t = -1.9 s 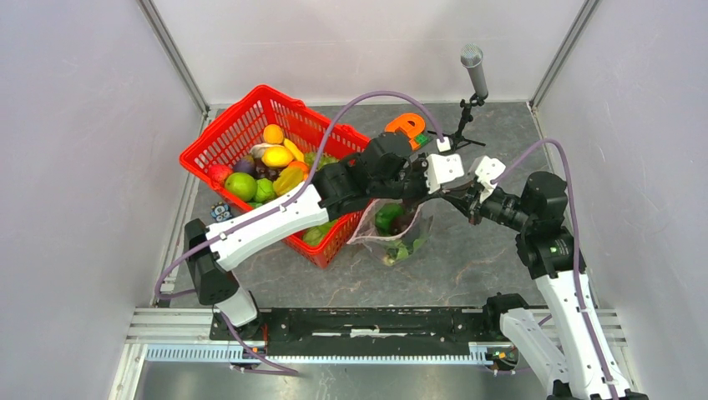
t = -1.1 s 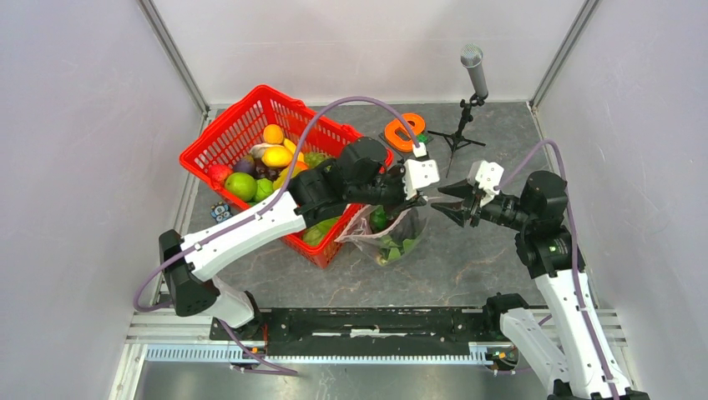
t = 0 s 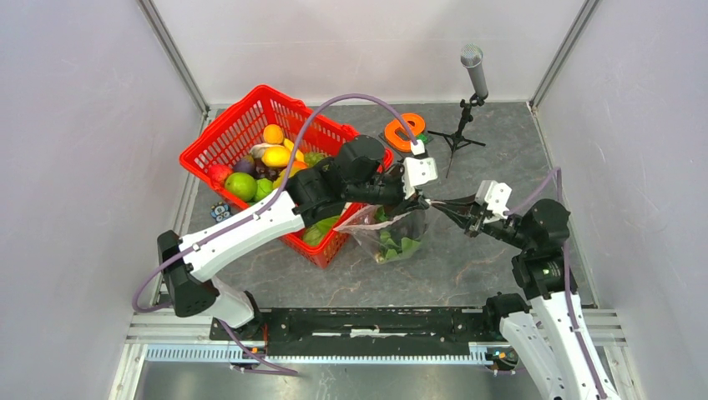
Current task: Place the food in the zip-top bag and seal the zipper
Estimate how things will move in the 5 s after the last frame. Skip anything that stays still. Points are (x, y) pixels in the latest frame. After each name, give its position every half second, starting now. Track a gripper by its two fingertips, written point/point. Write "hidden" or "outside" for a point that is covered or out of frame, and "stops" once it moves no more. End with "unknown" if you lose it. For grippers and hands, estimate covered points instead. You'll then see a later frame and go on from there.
clear zip-top bag with food: (386, 229) (391, 224) (393, 223) (393, 224) (393, 224) (393, 224) (400, 221) (412, 216) (420, 204) (443, 180) (466, 164)
robot's left gripper: (427, 202)/(427, 204) (410, 200)/(410, 201) (404, 201)/(405, 202) (406, 205)/(407, 206) (409, 207)/(409, 208) (409, 206)/(409, 207) (406, 203)/(406, 204) (376, 205)/(377, 206) (371, 193)/(376, 202) (358, 184)/(372, 205) (346, 173)/(368, 200)
robot's right gripper: (434, 201)/(434, 201) (442, 189)/(442, 189) (428, 206)/(440, 180) (419, 212)/(422, 193) (412, 213)/(414, 196) (410, 205)/(411, 203) (418, 197)/(418, 197) (436, 182)/(436, 182) (447, 172)/(447, 172) (471, 164)/(471, 164) (502, 138)/(502, 138)

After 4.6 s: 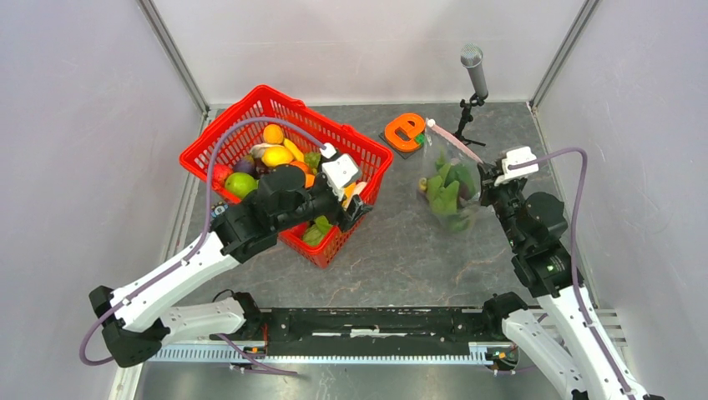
clear zip-top bag with food: (449, 178) (472, 158) (417, 228) (412, 244) stops
robot's left gripper: (354, 180)/(372, 205) (342, 171)/(365, 197) (331, 165)/(358, 189) (332, 165)/(359, 188) (331, 166)/(358, 189) (332, 165)/(359, 188) (329, 166)/(356, 188) (316, 161)/(347, 180) (264, 150)/(298, 156) (224, 157)/(256, 148) (209, 166)/(239, 151)
robot's right gripper: (482, 162)/(482, 162) (495, 130)/(495, 130) (432, 208)/(439, 197) (436, 193)/(446, 187) (418, 225)/(428, 220) (419, 210)/(428, 204) (404, 218)/(414, 214) (434, 184)/(460, 179) (478, 183)/(514, 187) (492, 174)/(528, 179) (483, 172)/(518, 177)

